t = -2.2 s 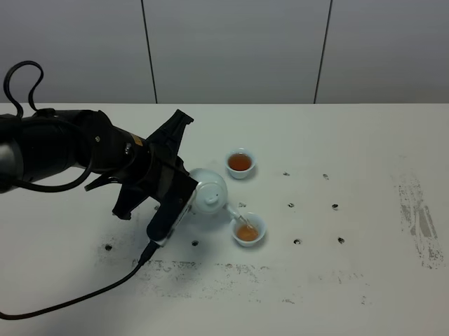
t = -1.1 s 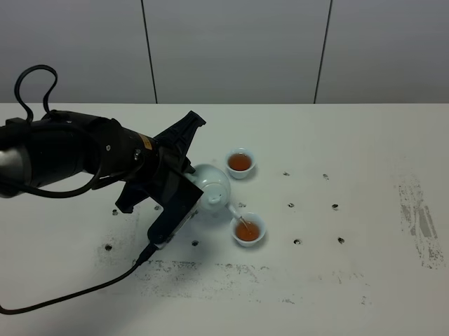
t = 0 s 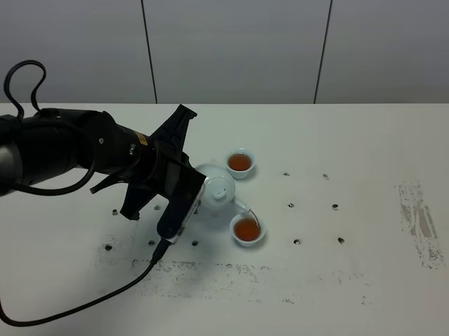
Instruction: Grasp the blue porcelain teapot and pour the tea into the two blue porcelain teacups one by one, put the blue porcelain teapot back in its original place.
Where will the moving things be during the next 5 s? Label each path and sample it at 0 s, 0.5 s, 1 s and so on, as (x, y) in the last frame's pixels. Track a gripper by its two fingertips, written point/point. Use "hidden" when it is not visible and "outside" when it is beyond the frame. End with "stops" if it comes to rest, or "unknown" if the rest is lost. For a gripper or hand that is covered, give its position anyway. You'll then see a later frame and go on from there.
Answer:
pale blue porcelain teapot: (213, 187) (208, 196) (206, 184) (196, 180) (196, 189) (194, 216) (190, 205) (167, 141) (138, 119) (110, 112) (109, 135)
black robot gripper: (184, 183)/(191, 170) (178, 196)/(182, 182) (176, 189)/(175, 177) (168, 193)/(162, 183) (172, 202)/(164, 193) (173, 226)/(165, 217) (167, 216)/(160, 207) (143, 161)/(134, 153) (119, 139)/(109, 133) (96, 133)/(85, 129) (96, 159)/(84, 155)

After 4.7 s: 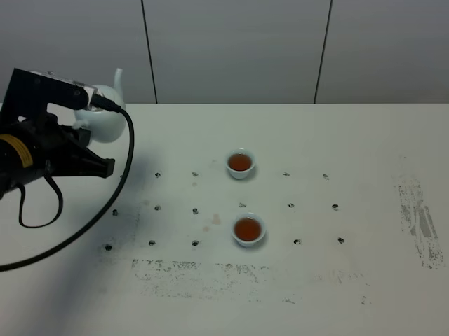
pale blue porcelain teapot: (101, 113) (110, 151) (104, 193) (95, 204) (105, 217) (109, 223) (109, 226) (108, 228) (107, 229) stops
black robot gripper: (88, 135)/(76, 132) (96, 175)/(84, 170) (89, 220)/(77, 215) (81, 232)/(70, 228) (92, 243)/(81, 239) (96, 250)/(85, 245) (95, 253)/(84, 248) (95, 256)/(83, 251) (94, 256)/(82, 251) (93, 256)/(82, 251) (94, 240)/(78, 235)

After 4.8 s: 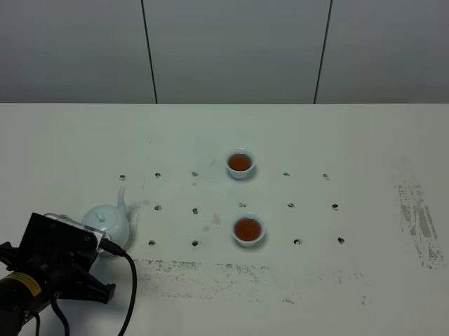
black robot gripper: (93, 255)/(81, 251) (95, 217)/(74, 211) (90, 181)/(63, 173) (79, 172)/(52, 163) (62, 180)/(35, 169) outside outside outside outside outside outside

